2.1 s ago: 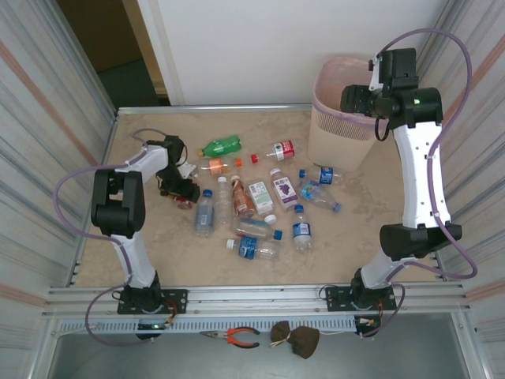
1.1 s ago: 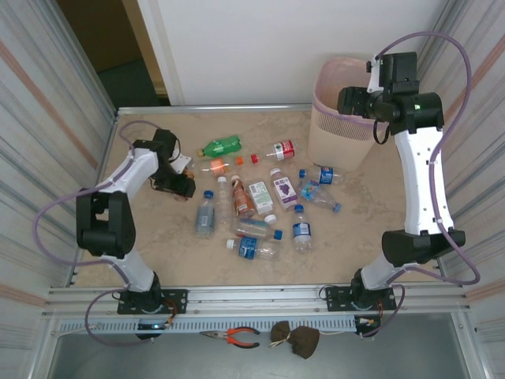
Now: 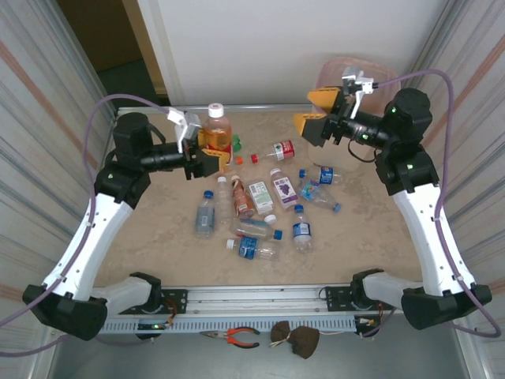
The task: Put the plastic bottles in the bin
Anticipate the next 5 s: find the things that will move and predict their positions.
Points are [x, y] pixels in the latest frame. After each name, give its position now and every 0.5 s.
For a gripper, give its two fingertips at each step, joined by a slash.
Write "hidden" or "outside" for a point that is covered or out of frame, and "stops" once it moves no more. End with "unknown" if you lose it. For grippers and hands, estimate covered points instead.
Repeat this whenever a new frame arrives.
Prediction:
amber tea bottle with red label: [217, 139] [241, 149] [256, 153] [256, 149] [261, 139] [275, 117] [314, 76] [345, 69] [347, 81] [345, 93] hidden
robot's left gripper: [223, 142]/[228, 156] [256, 159]/[255, 179] [262, 156]/[263, 176] [263, 152]/[264, 173] [262, 150]/[264, 174] [247, 146]/[254, 176] [244, 150]/[251, 179] [240, 153]/[248, 181] [238, 157]/[248, 184] [236, 156]/[247, 183] [229, 158]/[240, 185]
robot's right gripper: [297, 115]/[310, 95] [269, 153]/[271, 120] [258, 164]/[256, 132] [255, 164]/[253, 141] [254, 161]/[252, 142] [260, 144]/[262, 126] [313, 69]/[324, 66] [340, 63]/[344, 76] [347, 72]/[346, 87] [341, 90]/[339, 104] [338, 98]/[335, 115]

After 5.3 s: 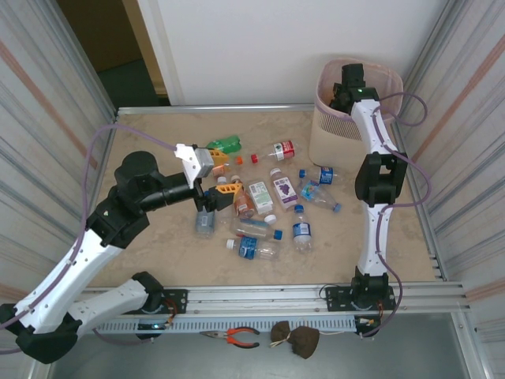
blue-capped bottle with grey label: [205, 215] [205, 215] [205, 215] [205, 215] [205, 215] [205, 215] [205, 215] [205, 215] [205, 214] [201, 203] [209, 177]
robot's left gripper: [229, 160]/[241, 186] [227, 162]/[239, 187] [226, 162]/[241, 183] [226, 166]/[243, 181] [212, 169]/[230, 176] [202, 193]/[223, 195] [195, 223]/[217, 225] [197, 231]/[215, 234] [198, 231]/[213, 234] [195, 223]/[210, 225] [203, 198]/[217, 201]
robot's right gripper: [336, 96]/[332, 118] [340, 89]/[335, 112] [350, 68]/[345, 94] [353, 59]/[359, 82] [333, 81]/[347, 88] [314, 112]/[333, 105] [312, 118]/[333, 110] [312, 119]/[334, 112] [313, 119]/[334, 112] [314, 119]/[336, 111] [311, 119]/[332, 110]

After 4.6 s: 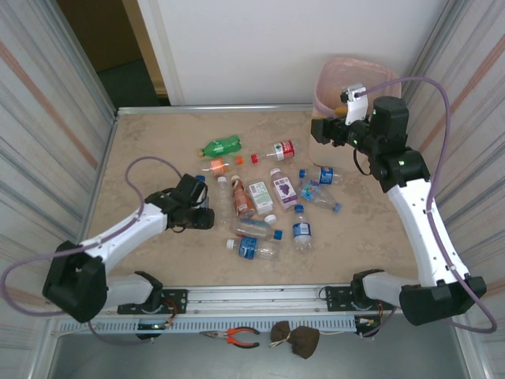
blue-capped bottle with grey label: [200, 200] [211, 171] [223, 147] [239, 146] [256, 144] [257, 143] [258, 141] [275, 118] [341, 65] [353, 79] [365, 93]
robot's left gripper: [194, 220]/[209, 221] [208, 193]/[221, 196] [231, 158]/[237, 169] [260, 155]/[260, 175] [269, 156]/[268, 177] [271, 158]/[269, 179] [270, 153]/[269, 178] [254, 150]/[260, 177] [242, 154]/[251, 180] stops
robot's right gripper: [314, 119]/[336, 111] [308, 119]/[328, 109] [284, 135]/[296, 115] [268, 155]/[271, 120] [258, 156]/[260, 126] [256, 152]/[258, 129] [256, 148]/[258, 131] [271, 123]/[278, 109] [334, 63]/[349, 61] [371, 65]/[386, 68] [362, 105]/[376, 107]

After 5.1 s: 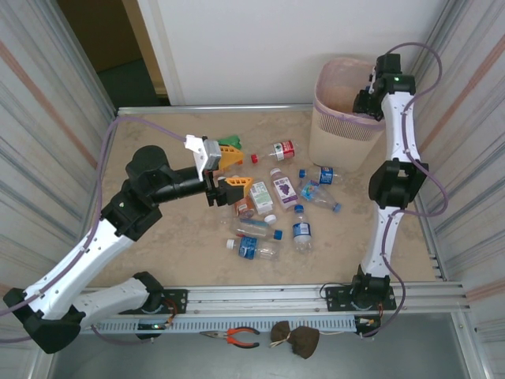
blue-capped bottle with grey label: [368, 96] [364, 106] hidden hidden hidden hidden hidden hidden hidden hidden hidden
robot's left gripper: [244, 157]/[253, 181] [244, 158]/[253, 181] [243, 157]/[253, 180] [240, 156]/[252, 178] [232, 156]/[247, 171] [221, 168]/[239, 174] [215, 188]/[235, 190] [213, 205]/[233, 205] [210, 211]/[229, 211] [206, 213]/[223, 212] [204, 216]/[223, 215]
robot's right gripper: [359, 110]/[373, 112] [350, 128]/[364, 130] [344, 130]/[365, 132] [349, 111]/[374, 114] [355, 92]/[383, 95] [351, 83]/[381, 84] [348, 98]/[379, 99] [344, 103]/[374, 104] [342, 104]/[372, 105] stops

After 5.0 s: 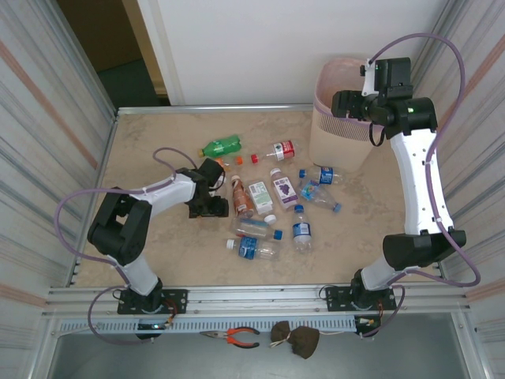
clear bottle with white cap: [218, 201] [217, 199] [217, 194] [222, 168] [229, 151] [236, 152] [244, 154] [247, 155] [246, 153] [260, 136] [313, 92]
robot's left gripper: [204, 216]/[223, 215] [206, 216]/[223, 216] [207, 210]/[223, 210] [215, 189]/[229, 191] [231, 168]/[240, 177] [246, 159]/[250, 176] [254, 162]/[255, 183] [255, 164]/[256, 185] [253, 162]/[254, 186] [242, 154]/[248, 180] [240, 158]/[246, 184]
robot's right gripper: [339, 103]/[369, 104] [338, 104]/[368, 104] [336, 101]/[366, 102] [326, 97]/[353, 96] [309, 102]/[329, 88] [270, 145]/[274, 111] [248, 171]/[244, 134] [241, 173]/[237, 145] [240, 169]/[237, 146] [248, 149]/[249, 129] [312, 73]/[324, 67]

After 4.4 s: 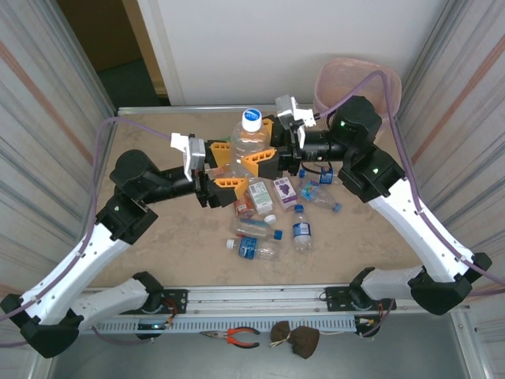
clear bottle with white cap: [249, 145] [303, 101] [356, 57] [347, 85] [333, 104] hidden hidden hidden hidden hidden hidden
robot's left gripper: [243, 155]/[248, 183] [240, 157]/[247, 184] [238, 157]/[246, 181] [232, 156]/[245, 175] [232, 159]/[245, 176] [232, 163]/[246, 178] [231, 163]/[245, 178] [232, 168]/[247, 181] [225, 165]/[240, 175] [216, 157]/[230, 169] [208, 161]/[218, 175]
robot's right gripper: [244, 157]/[244, 136] [299, 84]/[311, 74] [348, 55]/[362, 58] [340, 82]/[352, 87] [321, 110]/[332, 115] [316, 129]/[329, 134] [314, 130]/[332, 136] [321, 111]/[342, 118] [333, 89]/[357, 94] [342, 82]/[370, 85] [348, 99]/[378, 102]

